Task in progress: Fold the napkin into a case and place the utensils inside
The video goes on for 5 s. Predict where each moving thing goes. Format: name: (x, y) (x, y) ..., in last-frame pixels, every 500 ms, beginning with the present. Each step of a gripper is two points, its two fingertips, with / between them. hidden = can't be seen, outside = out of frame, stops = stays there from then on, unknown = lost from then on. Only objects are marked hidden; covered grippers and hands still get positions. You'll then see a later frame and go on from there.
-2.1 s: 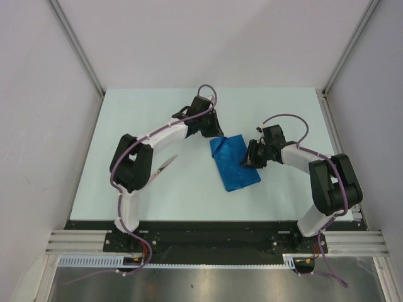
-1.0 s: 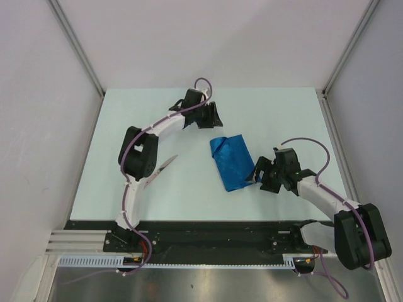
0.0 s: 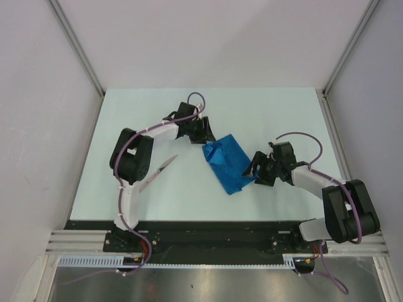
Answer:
robot's left gripper: (207, 142)/(215, 140) (213, 138)/(219, 138) (217, 140)/(222, 141) stops
robot's right gripper: (243, 175)/(255, 181) (247, 169)/(260, 173) (239, 171)/(252, 175) (237, 172)/(249, 175) (236, 168)/(247, 171) (236, 166)/(247, 170) (234, 166)/(246, 169) (240, 178)/(248, 179) (240, 181)/(244, 182) (241, 177)/(246, 177) (239, 179)/(243, 179)

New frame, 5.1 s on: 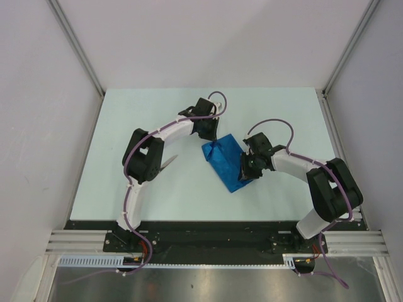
robot's left gripper: (216, 140)/(216, 140) (213, 139)/(213, 139) (211, 140)/(214, 141) (203, 135)/(212, 134) (207, 137)/(207, 137) (211, 143)/(211, 143) (210, 142)/(210, 142) (210, 141)/(212, 141) (217, 140)/(218, 140) (217, 144)/(217, 144) (215, 143)/(220, 141)
robot's right gripper: (239, 180)/(242, 180) (241, 179)/(241, 179) (245, 177)/(245, 177) (244, 178)/(244, 178) (244, 178)/(244, 178) (244, 178)/(244, 178) (244, 179)/(244, 179) (245, 174)/(246, 174) (245, 173)/(246, 173) (242, 181)/(242, 181) (242, 172)/(245, 173)

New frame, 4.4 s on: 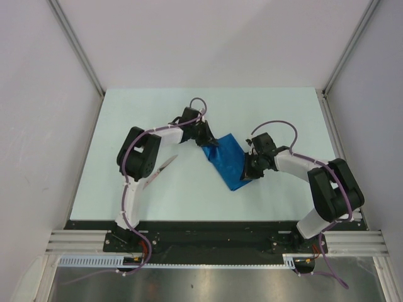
blue napkin: (230, 162) (230, 162) (230, 162) (230, 162) (230, 166) (229, 168) (227, 167) stops
robot's left gripper: (218, 144)/(218, 144) (215, 143)/(219, 141) (225, 146)/(232, 145) (228, 166)/(235, 167) (227, 173)/(235, 174) (239, 178)/(253, 184) (243, 185)/(255, 191) (244, 187)/(250, 190) (238, 187)/(238, 187) (234, 184)/(234, 184) (233, 185)/(233, 185)
robot's right gripper: (241, 179)/(241, 179) (242, 177)/(243, 177) (250, 159)/(262, 162) (251, 171)/(255, 173) (243, 185)/(248, 187) (256, 160)/(267, 167) (264, 158)/(276, 166) (259, 158)/(273, 166) (248, 159)/(261, 168) (237, 157)/(248, 166) (236, 151)/(243, 157)

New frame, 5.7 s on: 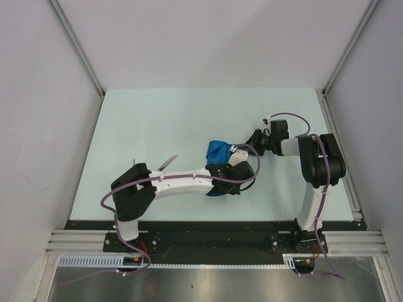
robot's left gripper: (233, 186)/(233, 186) (234, 191)/(238, 193) (232, 172)/(234, 173) (220, 162)/(221, 162) (224, 161)/(224, 161) (220, 160)/(221, 160) (216, 156)/(217, 156) (217, 155)/(218, 155) (219, 154)/(219, 154) (218, 156)/(219, 156) (210, 151)/(211, 151)
robot's right gripper: (240, 149)/(241, 151) (240, 151)/(240, 151) (239, 151)/(239, 151) (238, 150)/(238, 150) (229, 149)/(229, 149) (225, 152)/(225, 152) (227, 151)/(227, 151) (231, 147)/(231, 147) (225, 148)/(225, 148) (221, 152)/(221, 152) (221, 152)/(221, 152)

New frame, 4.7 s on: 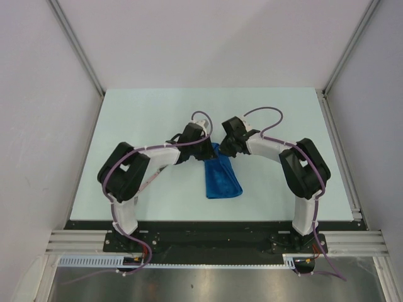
blue napkin: (221, 173) (221, 173) (220, 173) (217, 171) (215, 170) stops
robot's left gripper: (215, 156)/(216, 156) (208, 156)/(210, 156) (212, 156)/(213, 156) (213, 156)/(214, 156) (209, 155)/(211, 155) (205, 155)/(217, 157) (211, 160)/(214, 160) (210, 158)/(210, 158) (211, 158)/(211, 158) (211, 158)/(211, 158) (204, 145)/(207, 145)
robot's right gripper: (220, 152)/(220, 152) (220, 151)/(220, 151) (220, 152)/(220, 152) (216, 147)/(216, 147) (216, 147)/(216, 147) (214, 147)/(214, 147) (214, 149)/(214, 149) (213, 140)/(220, 149) (214, 145)/(221, 150) (215, 145)/(215, 145) (219, 142)/(219, 142)

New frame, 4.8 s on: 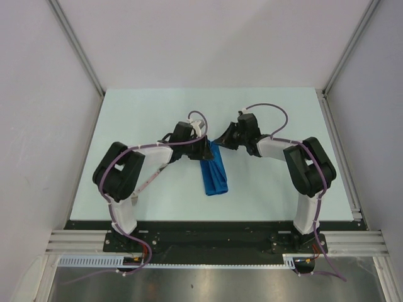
robot's left gripper: (206, 156)/(213, 157) (206, 146)/(207, 146) (213, 147)/(214, 147) (215, 146)/(216, 146) (206, 144)/(209, 143) (202, 144)/(207, 144) (201, 148)/(205, 149) (206, 146)/(206, 146) (207, 146)/(207, 146) (208, 144)/(208, 144) (206, 141)/(206, 141)
robot's right gripper: (216, 142)/(216, 142) (220, 143)/(220, 143) (220, 142)/(220, 142) (212, 143)/(212, 143) (211, 142)/(211, 142) (210, 145)/(210, 145) (210, 145)/(210, 145) (209, 146)/(209, 146) (209, 150)/(209, 150) (203, 148)/(203, 148) (203, 146)/(206, 149)

